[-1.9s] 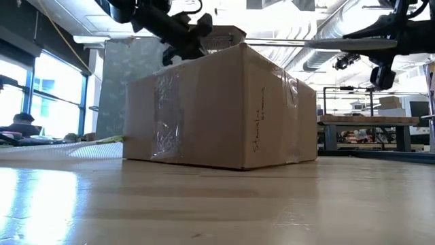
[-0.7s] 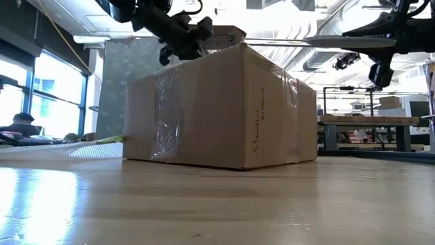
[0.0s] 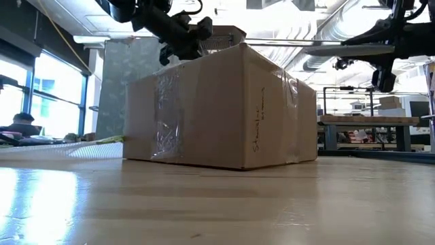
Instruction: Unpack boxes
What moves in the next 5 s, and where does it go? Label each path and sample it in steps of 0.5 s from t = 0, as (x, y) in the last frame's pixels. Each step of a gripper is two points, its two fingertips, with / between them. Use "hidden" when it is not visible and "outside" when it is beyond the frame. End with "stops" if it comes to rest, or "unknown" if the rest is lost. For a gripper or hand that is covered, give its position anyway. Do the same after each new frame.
grey box cutter: (348, 50) (347, 54) (347, 54) (353, 50) (357, 51) (358, 58) (357, 62) stops
robot's left gripper: (205, 53)/(205, 53) (208, 51)/(208, 51) (214, 49)/(214, 49) (229, 31)/(229, 31) (254, 47)/(254, 47) (232, 53)/(232, 53) (228, 54)/(228, 54) (224, 56)/(224, 56) stops
robot's right gripper: (340, 48)/(340, 54) (339, 51)/(339, 57) (339, 52)/(339, 58) (341, 48)/(341, 54) (344, 53)/(345, 59) (347, 60)/(347, 67) stops

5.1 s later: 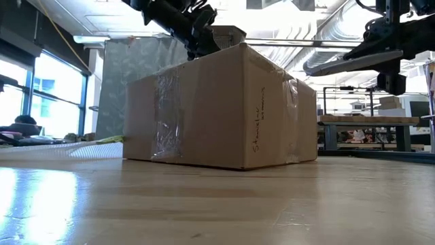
grey box cutter: (355, 63) (353, 59) (350, 31) (354, 53) (363, 44) (369, 61) (356, 58) (359, 60) (358, 67) (354, 68) (351, 69)
robot's left gripper: (224, 55)/(224, 55) (224, 56)/(224, 56) (224, 56)/(224, 56) (198, 59)/(198, 59) (195, 46)/(195, 46) (211, 40)/(211, 40) (208, 46)/(208, 46) (203, 45)/(203, 45) (198, 61)/(198, 61) (200, 66)/(200, 66) (199, 67)/(199, 67)
robot's right gripper: (344, 62)/(345, 68) (340, 56)/(341, 62) (338, 29)/(339, 36) (342, 52)/(343, 58) (352, 42)/(352, 49) (357, 60)/(358, 67) (340, 52)/(340, 59) (347, 59)/(347, 66) (347, 63)/(347, 70) (346, 66)/(346, 73) (338, 69)/(339, 75)

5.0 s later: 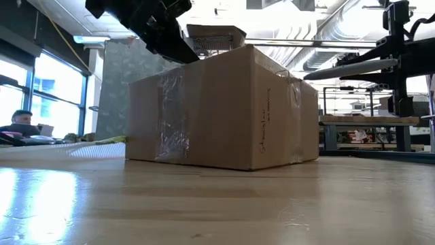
taped cardboard box: (226, 113) (226, 113) (231, 112) (263, 108) stops
grey box cutter: (351, 69) (349, 63) (349, 61) (387, 38) (361, 24) (310, 18) (298, 20) (290, 24) (273, 25) (275, 25) (311, 8)
bubble wrap with green tape: (64, 150) (64, 150) (66, 151) (76, 156) stops
robot's left gripper: (199, 67)/(199, 67) (200, 66)/(200, 66) (203, 64)/(203, 64) (203, 49)/(203, 49) (240, 6)/(241, 0) outside outside (275, 2)/outside (264, 2)/outside (264, 1)/outside (233, 16)/(240, 8)
robot's right gripper: (338, 69)/(339, 75) (337, 61)/(337, 68) (338, 61)/(339, 68) (379, 37)/(378, 47) outside/(336, 3) (296, 6)/(295, 11) (288, 12)/(288, 17) (289, 16)/(290, 24) (262, 32)/(276, 28) (259, 29)/(265, 26) (300, 27)/(301, 30)

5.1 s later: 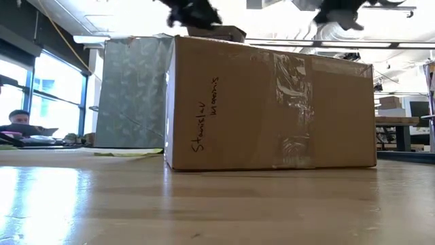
taped cardboard box: (266, 108) (263, 108) (233, 110) (215, 111) (215, 111) (218, 112) (228, 112) (235, 112) stops
grey box cutter: (319, 3) (349, 49) (347, 48) (348, 52) (351, 65) (351, 71) (360, 70) (372, 66) (372, 65) (366, 69) (370, 68)
bubble wrap with green tape: (76, 156) (76, 156) (65, 152) (59, 149) (59, 149) (60, 149) (64, 151) (67, 153) stops
robot's left gripper: (213, 25)/(220, 20) (191, 84)/(193, 82) (160, 73)/(160, 72) (197, 27)/(197, 26) (188, 38)/(188, 38) (200, 64)/(199, 64) (209, 50)/(208, 50) (203, 45)/(203, 45) (216, 55)/(216, 54) (222, 62)/(222, 62) (224, 64)/(224, 64)
robot's right gripper: (319, 12)/(315, 20) (332, 59)/(329, 66) (297, 60)/(299, 63) (354, 70)/(355, 76) (343, 76)/(345, 80) (344, 84)/(346, 88) (365, 86)/(366, 89) (373, 79)/(373, 83) (370, 79)/(372, 82) (365, 83)/(367, 87) (368, 83)/(369, 86)

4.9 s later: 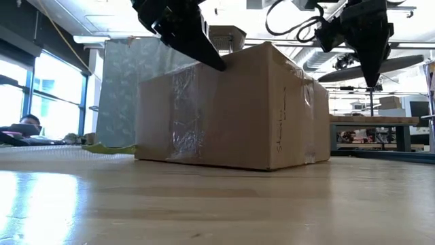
taped cardboard box: (235, 112) (232, 112) (232, 112) (232, 112) (231, 113) (226, 110) (237, 112) (250, 107) (256, 107) (259, 113) (259, 113)
grey box cutter: (370, 69) (370, 67) (364, 68) (362, 69) (360, 71) (357, 75) (360, 73) (351, 49) (327, 26) (300, 12) (298, 9)
robot's left gripper: (224, 64)/(224, 64) (224, 64)/(224, 64) (225, 64)/(225, 64) (225, 64)/(225, 64) (229, 65)/(229, 65) (233, 62)/(233, 62) (231, 65)/(231, 65) (223, 50)/(223, 50) (228, 20)/(228, 20) outside outside
robot's right gripper: (369, 83)/(370, 87) (370, 80)/(371, 84) (362, 82)/(363, 85) (360, 84)/(362, 88) (357, 80)/(358, 84) (357, 87)/(356, 91) (363, 86)/(361, 90) (360, 64)/(356, 68) (318, 26)/(315, 32) (274, 0)/(271, 8) (272, 5)/(270, 12)

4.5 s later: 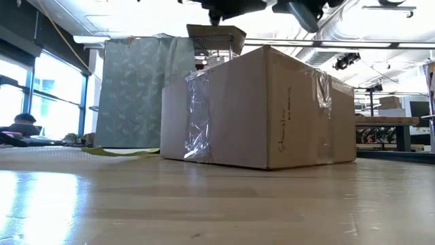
taped cardboard box: (259, 113) (259, 113) (259, 113) (259, 113) (259, 113) (259, 113) (248, 112) (230, 111) (220, 110) stops
grey box cutter: (300, 12) (298, 9) (296, 5) (293, 2) (291, 3) (290, 3) hidden hidden (282, 12) (306, 6) (312, 6)
robot's left gripper: outside outside outside outside outside outside (222, 68)/(227, 63) (185, 88)/(186, 88) (202, 14)/(202, 13) (260, 22)/(265, 18) (271, 14)/(278, 3)
robot's right gripper: (274, 0)/(271, 8) (272, 5)/(270, 12) (280, 22)/(276, 29) (285, 8)/(284, 20) outside outside/(272, 2) (306, 39)/(308, 43) (292, 81)/(294, 84) (285, 17)/(285, 23) (303, 2)/(302, 9) (307, 2)/(306, 8)

